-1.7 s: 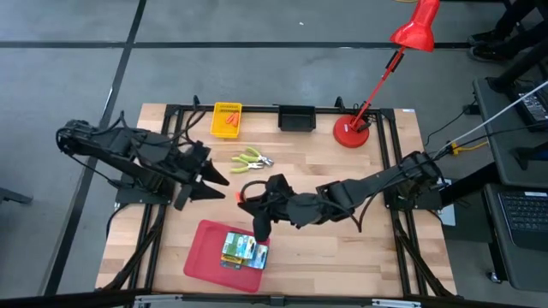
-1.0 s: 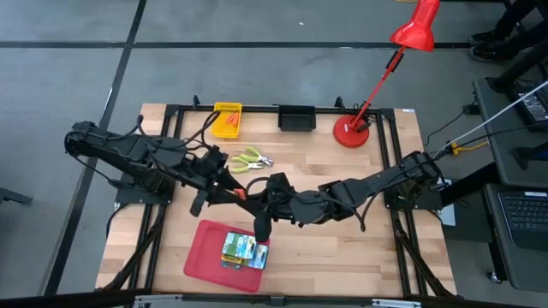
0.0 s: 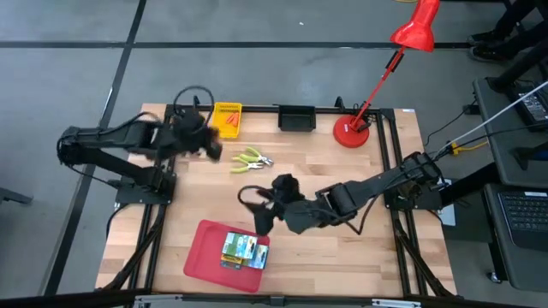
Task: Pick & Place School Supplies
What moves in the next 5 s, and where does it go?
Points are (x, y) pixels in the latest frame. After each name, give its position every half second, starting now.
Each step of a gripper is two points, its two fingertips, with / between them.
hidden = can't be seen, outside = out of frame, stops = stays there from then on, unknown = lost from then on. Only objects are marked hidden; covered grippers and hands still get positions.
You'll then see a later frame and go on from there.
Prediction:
small orange cap: hidden hidden hidden (339, 191) hidden hidden hidden (308, 184) hidden hidden hidden
robot's left gripper: (218, 128)/(219, 129) (221, 115)/(222, 115) (227, 112)/(232, 112) (229, 108)/(234, 112) (228, 126)/(229, 128) (230, 130)/(231, 132) (231, 132)/(232, 133) (231, 131)/(232, 132) (231, 147)/(233, 148) (251, 163)/(255, 167) (245, 160)/(249, 165)
robot's right gripper: (244, 203)/(256, 192) (261, 211)/(274, 205) (272, 211)/(285, 208) (320, 207)/(335, 207) (336, 200)/(337, 200) (343, 203)/(343, 203) (347, 199)/(347, 199) (309, 186)/(309, 186) (305, 177)/(307, 177) (311, 187)/(313, 188) (300, 177)/(302, 177)

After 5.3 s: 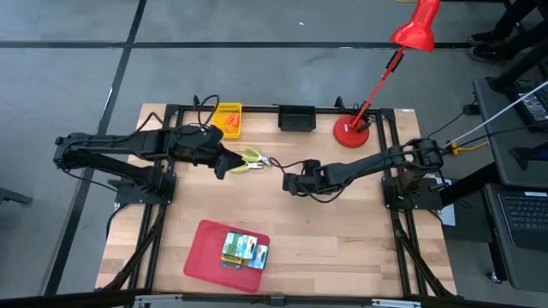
robot's right gripper: (298, 184)/(300, 185) (300, 185)/(301, 186) (297, 185)/(303, 186) (296, 181)/(303, 183) (299, 185)/(305, 186) (297, 181)/(303, 183) (297, 179)/(303, 181) (299, 185)/(305, 186) (301, 191)/(308, 192) (302, 189)/(303, 189) (298, 194)/(298, 194)

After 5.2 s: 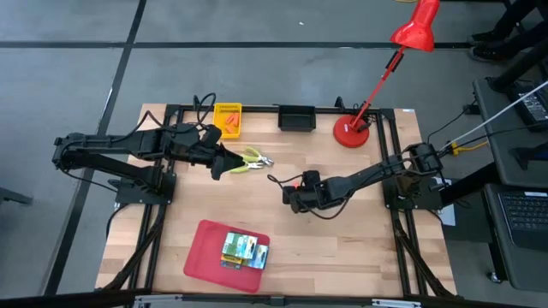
robot's left gripper: (243, 159)/(245, 163) (243, 160)/(245, 164) (243, 161)/(245, 165) (243, 161)/(244, 165) (243, 165)/(244, 169) (243, 165)/(244, 169) (242, 159)/(242, 164) (237, 147)/(236, 152) (235, 153)/(235, 158) (234, 158)/(234, 165) (234, 157)/(234, 164)
robot's right gripper: (297, 192)/(298, 192) (293, 193)/(298, 193) (292, 195)/(296, 196) (295, 200)/(300, 200) (296, 195)/(302, 196) (289, 183)/(298, 184) (291, 189)/(300, 190) (294, 194)/(300, 195) (295, 192)/(297, 192) (288, 195)/(293, 194) (290, 191)/(299, 191)

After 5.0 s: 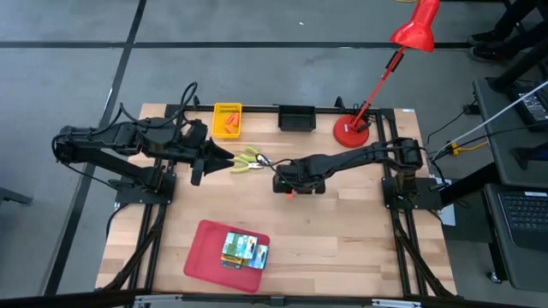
small orange cap: (290, 192) (292, 191) (294, 191) hidden (257, 178) (255, 173) hidden hidden hidden hidden hidden
robot's left gripper: (234, 157)/(234, 164) (234, 157)/(234, 164) (234, 157)/(234, 163) (227, 158)/(229, 164) (220, 157)/(224, 163) (243, 167)/(245, 171) (254, 169)/(256, 174) (254, 162)/(255, 163) (227, 120)/(228, 120) (233, 116)/(234, 117) (230, 117)/(238, 121)
robot's right gripper: (289, 191)/(298, 191) (289, 198)/(298, 198) (294, 195)/(297, 195) (276, 186)/(280, 185) (258, 190)/(262, 189) (253, 181)/(257, 180) (251, 178)/(255, 176) (245, 175)/(250, 173) (248, 192)/(258, 188) (254, 194)/(263, 192) (256, 192)/(266, 190)

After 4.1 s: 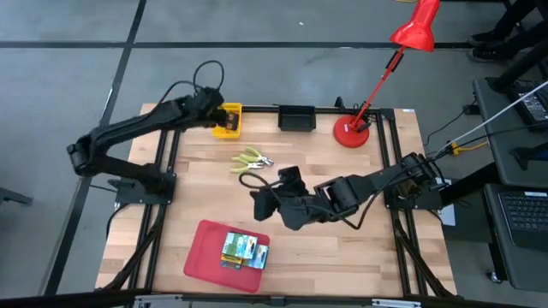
green-handled cutting pliers: (256, 157) (256, 157) (256, 157) (256, 157) (256, 157) (256, 157) (261, 154) (272, 144) (295, 119) (298, 112) (298, 111)
robot's left gripper: (227, 116)/(228, 117) (233, 117)/(235, 117) (233, 127)/(239, 134) (239, 151)/(240, 160) (251, 151)/(251, 159) (254, 155)/(254, 162) (253, 159)/(253, 163) (263, 155)/(263, 156) (295, 122)/(296, 123) (294, 117)/(295, 118) (295, 116)/(295, 117)
robot's right gripper: (250, 193)/(260, 190) (254, 194)/(263, 191) (261, 190)/(271, 187) (288, 189)/(297, 183) (293, 205)/(303, 202) (297, 210)/(307, 207) stops

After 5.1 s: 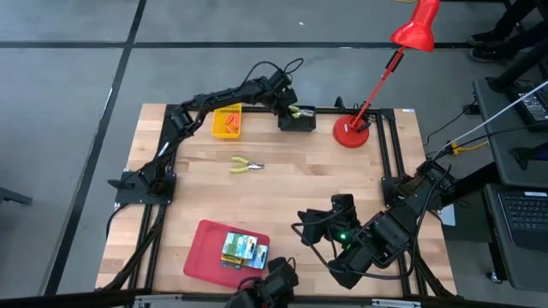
green-handled cutting pliers: (298, 111) (296, 115) (294, 118) stops
green-handled needle-nose pliers: (247, 165) (247, 165) (247, 165) (247, 165) (247, 165) (247, 165) (247, 165) (247, 165) (255, 164) (284, 119) (292, 109)
robot's left gripper: (295, 116)/(295, 118) (295, 117)/(296, 118) (295, 115)/(296, 119) (293, 114)/(294, 117) (250, 157)/(252, 162) (241, 163)/(244, 172) (242, 166)/(244, 175) (244, 169)/(245, 173) (253, 172)/(253, 174) (284, 128)/(284, 129) (288, 114)/(288, 116)

